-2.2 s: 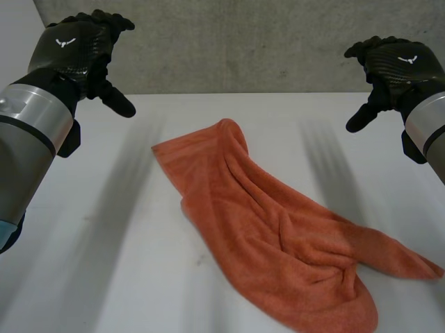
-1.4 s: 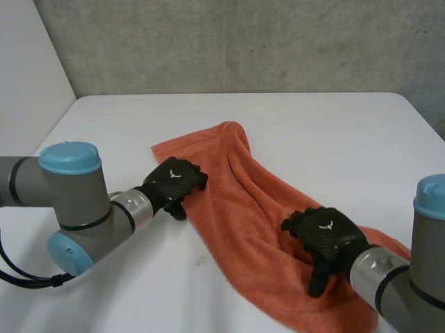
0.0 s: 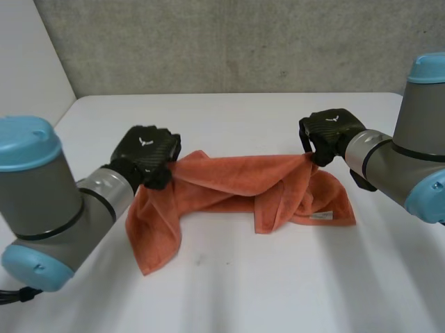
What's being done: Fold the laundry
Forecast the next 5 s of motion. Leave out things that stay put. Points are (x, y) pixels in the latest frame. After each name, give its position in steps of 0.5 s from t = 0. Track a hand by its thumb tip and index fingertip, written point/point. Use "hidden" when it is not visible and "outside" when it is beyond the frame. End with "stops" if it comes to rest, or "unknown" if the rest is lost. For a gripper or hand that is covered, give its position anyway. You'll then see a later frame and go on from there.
orange towel: (232, 194) (231, 194) (230, 195) (229, 196) (229, 196) (229, 197) (236, 203) (243, 188) (256, 118) (255, 136) (254, 154)
left black-gloved robot hand: (165, 178)/(175, 158) (163, 179)/(171, 159) (160, 179)/(168, 161) (158, 179)/(165, 162) (157, 183)/(165, 164) (162, 199)/(171, 168) (170, 201)/(175, 172) (186, 172)/(189, 154) (163, 70)/(170, 45) (156, 123)/(164, 97) (150, 177)/(157, 149)
right black-gloved robot hand: (317, 161)/(308, 151) (318, 189)/(312, 168) (318, 216)/(317, 185) (315, 233)/(318, 194) (301, 204)/(305, 171) (312, 182)/(307, 162) (345, 200)/(327, 170) (350, 187)/(332, 157) (362, 72)/(351, 50) (362, 112)/(353, 91) (362, 153)/(354, 133)

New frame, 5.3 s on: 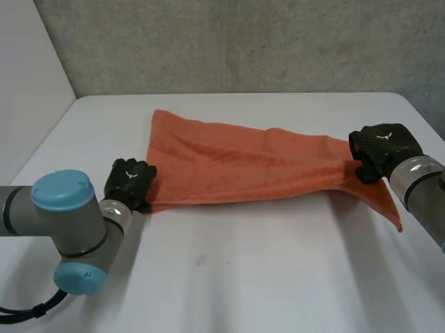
orange towel: (254, 165) (271, 153) (264, 196) (247, 8) (254, 169) (252, 176) (251, 177) (249, 179) (249, 179) (249, 179) (251, 186)
left black-gloved robot hand: (145, 209)/(153, 180) (124, 156)/(130, 137) (129, 212)/(144, 189) (79, 25)/(83, 6) (127, 203)/(137, 179) (114, 219)/(125, 192) (119, 214)/(129, 190) (117, 224)/(131, 199) (114, 228)/(130, 197) (115, 232)/(131, 198) (109, 230)/(124, 200)
right black-gloved robot hand: (362, 177)/(355, 157) (376, 164)/(369, 144) (379, 227)/(357, 207) (402, 29)/(396, 6) (351, 201)/(341, 182) (366, 212)/(355, 193) (372, 210)/(362, 192) (372, 213)/(362, 194) (371, 216)/(361, 198) (370, 219)/(359, 200) (376, 227)/(362, 206)

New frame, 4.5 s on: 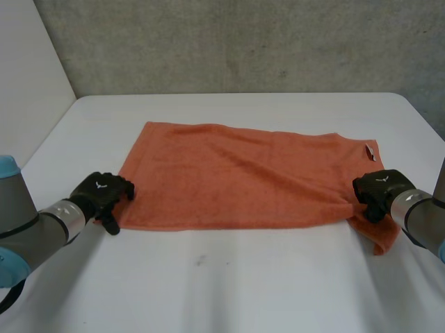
orange towel: (249, 179) (251, 186) (254, 194) (256, 201) (247, 36) (247, 137) (246, 177) (246, 175) (246, 171) (243, 207) (243, 199)
left black-gloved robot hand: (115, 232)/(131, 198) (109, 230)/(124, 200) (102, 228)/(117, 203) (96, 226)/(110, 205) (59, 47)/(65, 24) (83, 150)/(90, 129) (88, 190)/(94, 170) (84, 193)/(91, 173) (83, 201)/(90, 181) (61, 239)/(73, 219) (89, 200)/(99, 180)
right black-gloved robot hand: (370, 219)/(359, 200) (376, 227)/(362, 206) (383, 235)/(365, 213) (389, 243)/(367, 219) (399, 72)/(385, 42) (371, 175)/(351, 141) (371, 234)/(355, 199) (386, 237)/(376, 207) (400, 219)/(393, 200) (435, 262)/(423, 248) (394, 179)/(381, 161)

